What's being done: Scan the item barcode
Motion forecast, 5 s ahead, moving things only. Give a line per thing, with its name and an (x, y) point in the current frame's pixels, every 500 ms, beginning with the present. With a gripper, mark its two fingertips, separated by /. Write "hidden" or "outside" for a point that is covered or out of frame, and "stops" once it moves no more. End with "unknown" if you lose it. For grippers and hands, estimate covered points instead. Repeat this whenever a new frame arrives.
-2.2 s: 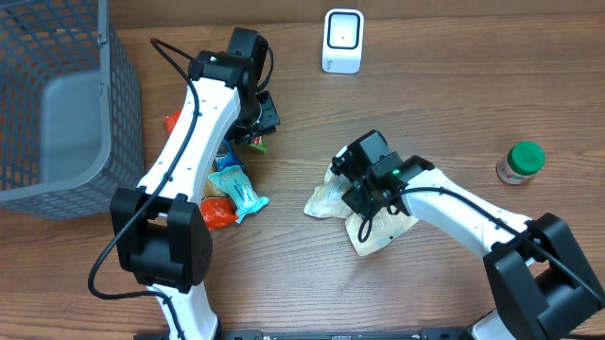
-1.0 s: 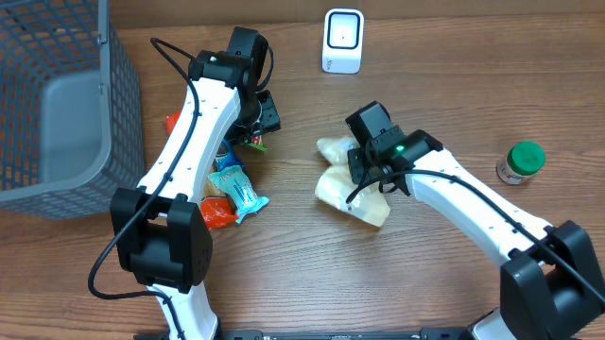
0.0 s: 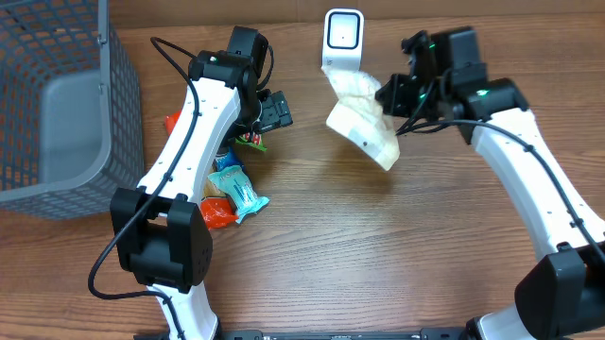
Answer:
white translucent pouch: (362, 114) (355, 90) (350, 59) (342, 73) (350, 106) (350, 104) (349, 106) (348, 110) (343, 81) (337, 48) (348, 49)
robot's right gripper: (380, 100)/(380, 100) (377, 69)/(377, 69) (368, 43)/(368, 43) (351, 32)/(351, 32) (352, 63)/(355, 62) (341, 94)/(369, 79) (351, 109)/(358, 105) (356, 105)/(356, 105) (358, 33)/(358, 33) (355, 35)/(355, 35) (360, 53)/(360, 53)

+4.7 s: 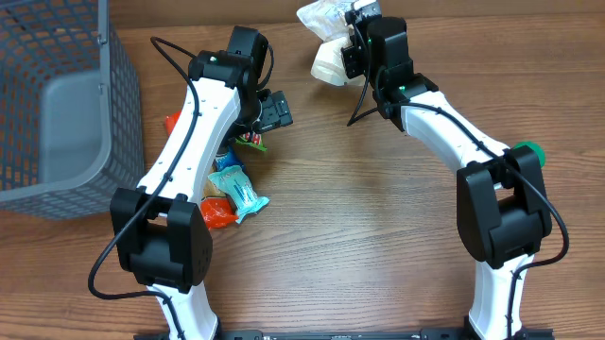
white translucent pouch: (337, 43) (354, 52) (413, 67) (447, 95) (469, 117) (473, 128) (475, 137) stops
robot's left gripper: (236, 138)/(279, 123) (236, 138)/(279, 123) (236, 138)/(279, 123) (236, 138)/(279, 122) (236, 138)/(279, 123) (236, 138)/(279, 123) (236, 138)/(279, 123) (240, 148)/(284, 133) (166, 80)/(229, 60) (128, 91)/(196, 65) (139, 100)/(201, 75)
robot's right gripper: (356, 36)/(356, 36) (368, 52)/(368, 52) (462, 70)/(462, 70) (495, 97)/(495, 97) (506, 107)/(506, 107) (500, 117)/(511, 121) (486, 87)/(509, 95) (422, 80)/(446, 82) (358, 88)/(382, 84) (294, 108)/(323, 102) (249, 115)/(276, 111)

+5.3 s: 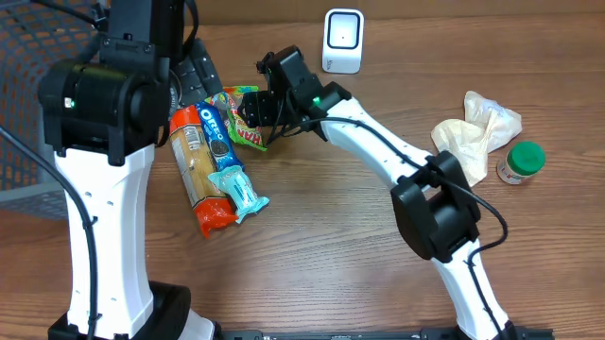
green Haribo candy bag: (241, 115) (239, 115) (242, 117) (246, 121) (285, 147) (315, 146) (319, 122) (334, 128) (347, 146) (351, 150) (353, 153)
robot's right gripper: (241, 116)/(268, 111) (235, 126)/(259, 121) (246, 121)/(254, 119) (266, 134)/(266, 134) (304, 153)/(304, 153) (331, 152)/(331, 152) (338, 124)/(338, 124) (345, 131)/(345, 131) (365, 155)/(367, 155) (366, 156)/(382, 152) (339, 148)/(372, 131)

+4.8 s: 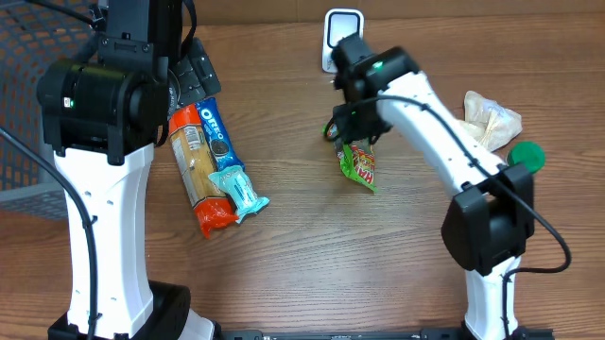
green Haribo candy bag: (353, 153) (353, 154) (353, 155) (347, 157) (334, 163) (345, 142) (348, 136) (351, 131) (361, 120) (371, 109) (372, 114)
robot's right gripper: (351, 142)/(370, 134) (344, 154)/(376, 134) (346, 163)/(373, 141) (359, 159)/(365, 154) (339, 169)/(344, 166) (347, 143)/(347, 143) (349, 137)/(349, 137) (347, 134)/(347, 134) (354, 130)/(355, 130) (354, 121)/(354, 121) (383, 100)/(383, 100)

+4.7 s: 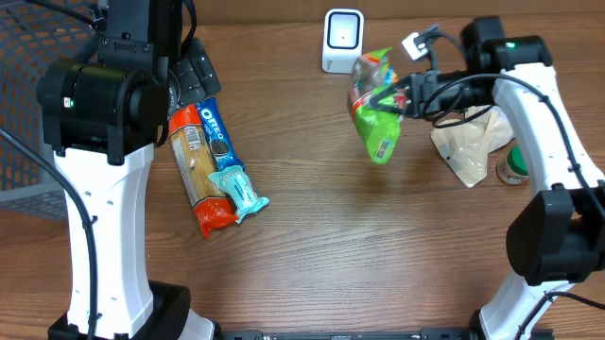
green Haribo candy bag: (375, 105) (369, 121) (363, 136) (357, 152) (339, 178) (338, 184) stops
robot's left gripper: (130, 98)/(192, 70) (130, 98)/(192, 70) (130, 98)/(192, 70) (130, 98)/(192, 70) (130, 98)/(192, 70) (130, 98)/(192, 70) (134, 97)/(195, 70) (200, 94)/(232, 76) (220, 99)/(248, 82) (196, 98)/(224, 77) (196, 99)/(225, 78)
robot's right gripper: (371, 108)/(371, 108) (380, 107)/(380, 107) (379, 128)/(379, 128) (354, 158)/(354, 158) (342, 180)/(348, 177) (346, 187)/(358, 183) (342, 166)/(368, 155) (371, 174)/(404, 170) (343, 204)/(377, 184) (343, 215)/(370, 191) (342, 223)/(366, 198)

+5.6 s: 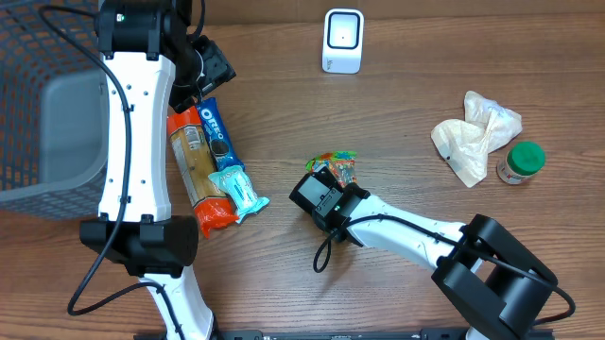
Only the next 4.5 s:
green Haribo candy bag: (337, 184) (339, 187) (333, 165) (337, 151) (336, 143) (336, 151) (337, 169) (346, 175) (347, 175) (342, 176)
robot's right gripper: (347, 215)/(360, 202) (356, 212)/(359, 209) (338, 190)/(340, 189) (340, 173)/(340, 173) (340, 168)/(340, 169) (344, 152)/(344, 152) (339, 191)/(339, 191) (351, 196)/(355, 197) (365, 190)/(397, 203) (354, 178)/(397, 168)

